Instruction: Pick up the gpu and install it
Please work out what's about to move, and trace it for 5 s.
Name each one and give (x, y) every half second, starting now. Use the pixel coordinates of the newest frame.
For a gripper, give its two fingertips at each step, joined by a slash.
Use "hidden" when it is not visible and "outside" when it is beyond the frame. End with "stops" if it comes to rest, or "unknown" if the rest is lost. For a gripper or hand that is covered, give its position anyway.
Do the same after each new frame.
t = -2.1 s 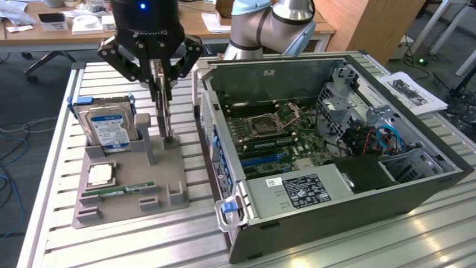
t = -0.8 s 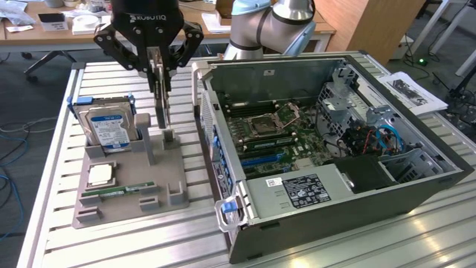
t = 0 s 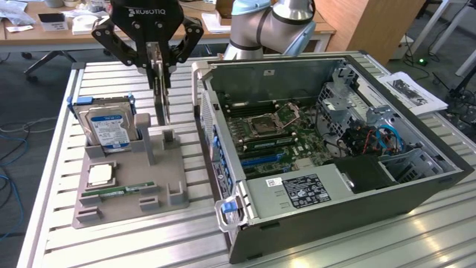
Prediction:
graphics card with black cooler: (159, 83) (159, 83) (159, 83) (164, 83) (169, 83) (175, 82) (180, 81) (185, 81) (190, 80) (196, 80) (203, 79)
gripper: (166, 86)/(155, 86) (166, 86)/(155, 86) (167, 86)/(155, 86) (170, 85)/(158, 86) (175, 85)/(163, 86) (181, 84)/(169, 85) (186, 84)/(174, 84) (189, 83)/(178, 84) (194, 82)/(183, 83) (200, 82)/(189, 82) (206, 81)/(195, 82)

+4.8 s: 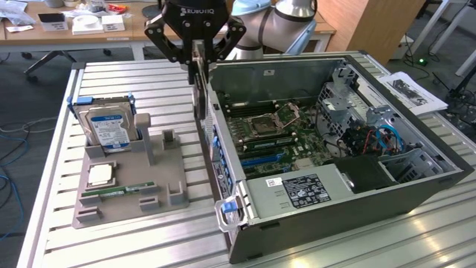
graphics card with black cooler: (200, 80) (206, 79) (212, 79) (218, 78) (223, 78) (228, 78) (233, 78) (237, 78) (243, 77) (250, 77) (258, 76)
gripper: (204, 81)/(193, 82) (210, 81)/(199, 81) (215, 80)/(205, 81) (220, 80)/(209, 80) (225, 79)/(214, 80) (229, 79)/(219, 79) (234, 78)/(223, 79) (238, 78)/(228, 78) (243, 77)/(234, 78) (250, 76)/(241, 77) (258, 75)/(249, 76)

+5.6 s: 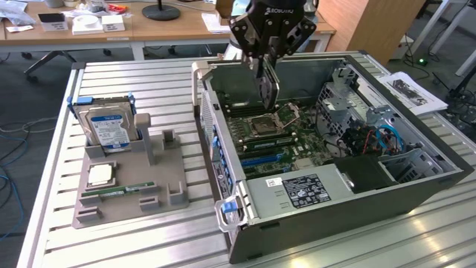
graphics card with black cooler: (266, 75) (272, 75) (277, 75) (281, 74) (283, 74) (283, 74) (285, 74) (288, 74) (290, 73) (292, 73) (294, 73)
gripper: (267, 74)/(257, 75) (273, 74)/(263, 74) (278, 73)/(269, 74) (282, 73)/(273, 73) (283, 73)/(274, 73) (283, 73)/(274, 73) (285, 73)/(276, 73) (289, 72)/(280, 73) (293, 72)/(284, 72) stops

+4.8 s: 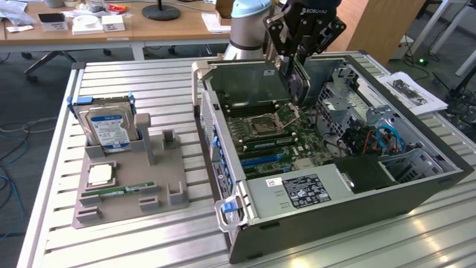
graphics card with black cooler: (294, 73) (295, 73) (297, 73) (299, 73) (300, 73) (300, 73) (301, 73) (301, 73) (305, 72) (310, 72) (315, 71)
gripper: (294, 72)/(285, 72) (295, 72)/(286, 72) (296, 72)/(288, 72) (299, 71)/(290, 72) (300, 71)/(291, 72) (300, 71)/(292, 72) (301, 71)/(292, 72) (301, 71)/(292, 72) (301, 71)/(292, 72) (302, 71)/(293, 72) (317, 70)/(308, 71)

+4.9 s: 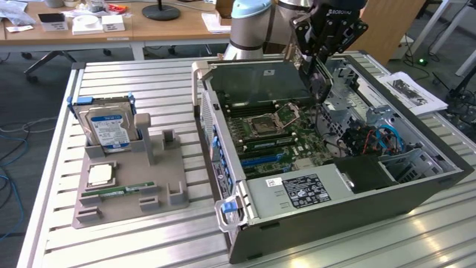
graphics card with black cooler: (313, 71) (318, 71) (323, 71) (328, 70) (333, 70) (337, 69) stops
gripper: (315, 71)/(307, 71) (321, 70)/(313, 71) (326, 70)/(318, 71) (332, 70)/(324, 70) (337, 70)/(329, 70) (341, 70)/(333, 70) stops

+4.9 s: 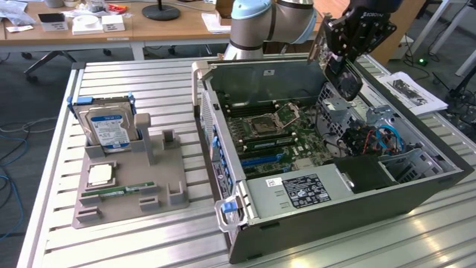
graphics card with black cooler: (338, 69) (338, 69) (337, 69) (336, 69) (335, 69) (334, 69) (333, 69) (332, 69) stops

